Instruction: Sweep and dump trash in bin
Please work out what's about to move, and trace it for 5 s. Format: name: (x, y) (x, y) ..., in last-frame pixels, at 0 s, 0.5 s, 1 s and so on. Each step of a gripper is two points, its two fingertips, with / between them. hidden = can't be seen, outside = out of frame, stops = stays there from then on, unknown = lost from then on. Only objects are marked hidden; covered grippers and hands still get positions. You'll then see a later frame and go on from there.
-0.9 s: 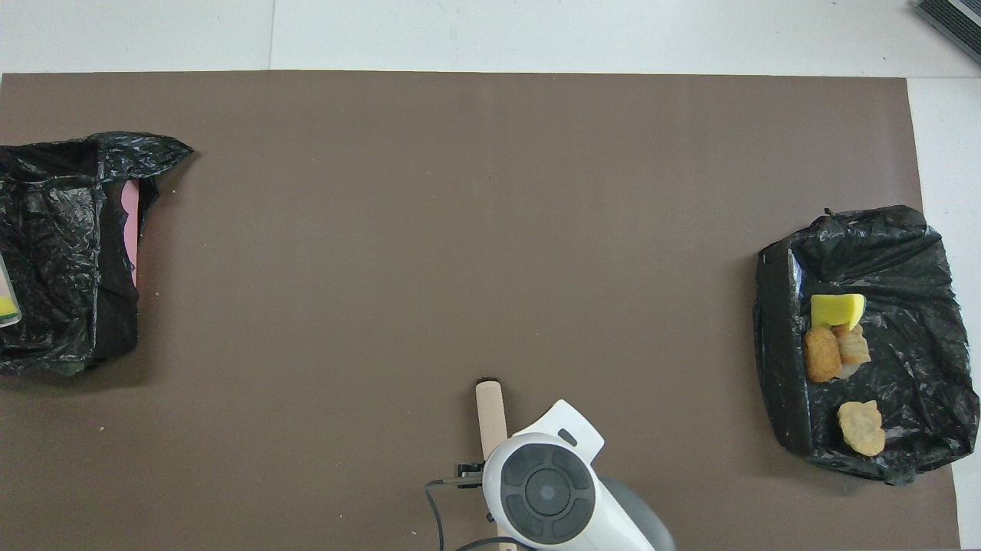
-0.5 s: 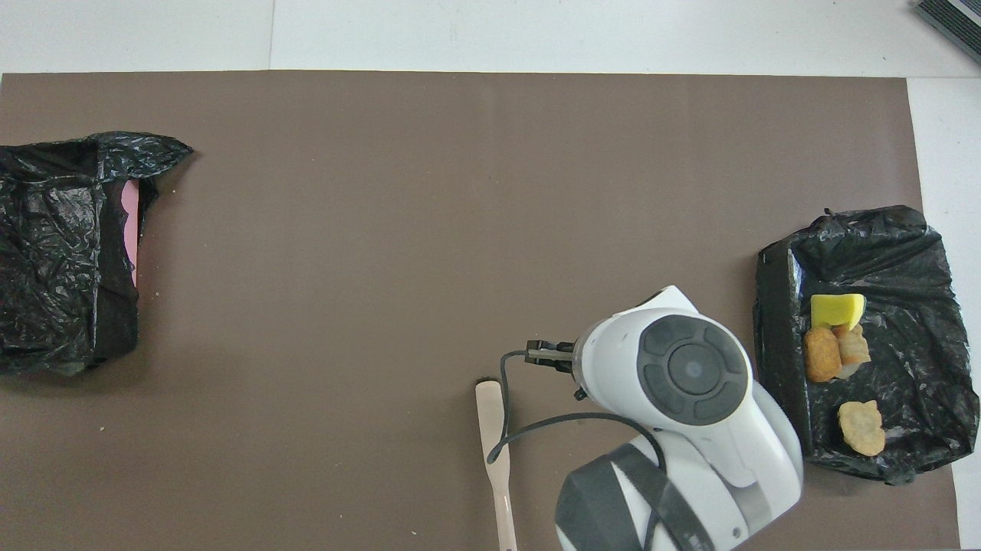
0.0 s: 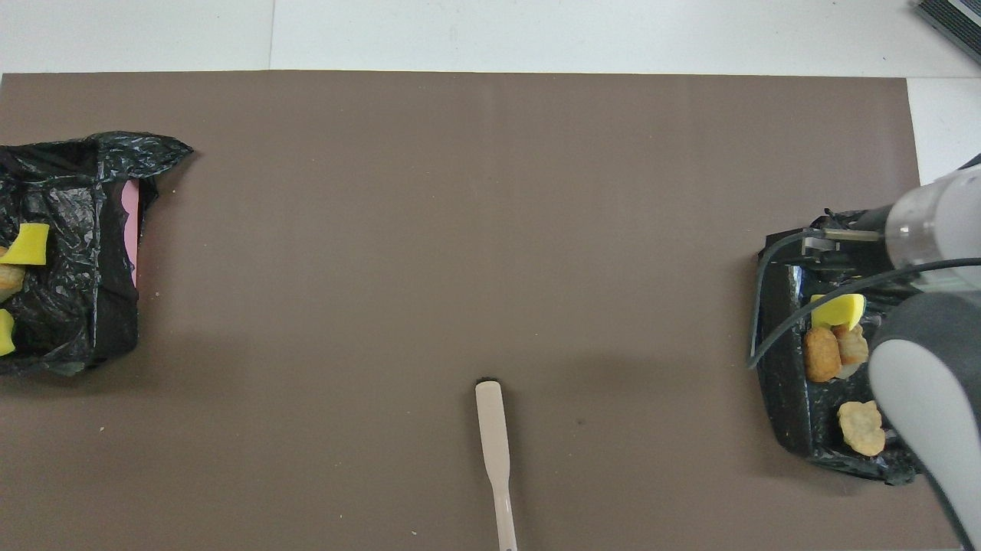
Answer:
beige dustpan: hidden hidden (12, 223) (211, 198) (355, 178) (418, 186) (471, 207) (483, 220) stops
robot's left gripper: outside outside (28, 259)/(16, 239) (263, 255)/(244, 245) (391, 234)/(370, 231) (455, 239)/(435, 239) (484, 258)/(464, 257) (497, 271)/(462, 271) (441, 235)/(378, 242) (319, 254)/(239, 250) (162, 278)/(62, 269)
robot's right gripper: (889, 260)/(809, 252) outside/(928, 286) outside/(925, 272) outside/(913, 270) outside/(909, 272) outside/(898, 276) (979, 280)/(891, 280) stops

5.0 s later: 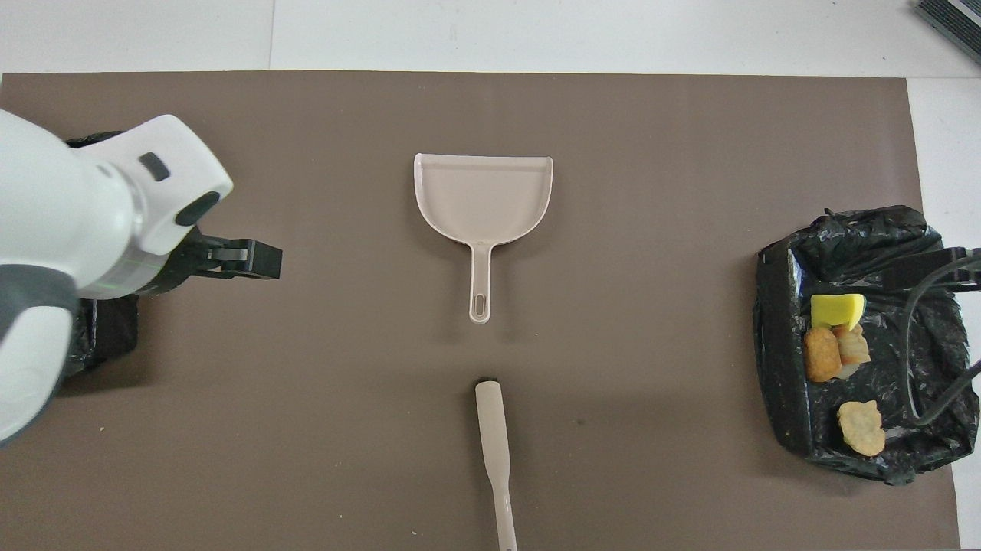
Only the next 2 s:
robot's left gripper: (166, 278)/(66, 269) (142, 272)/(41, 263) (114, 282)/(12, 278) (71, 261)/outside (52, 261)/outside

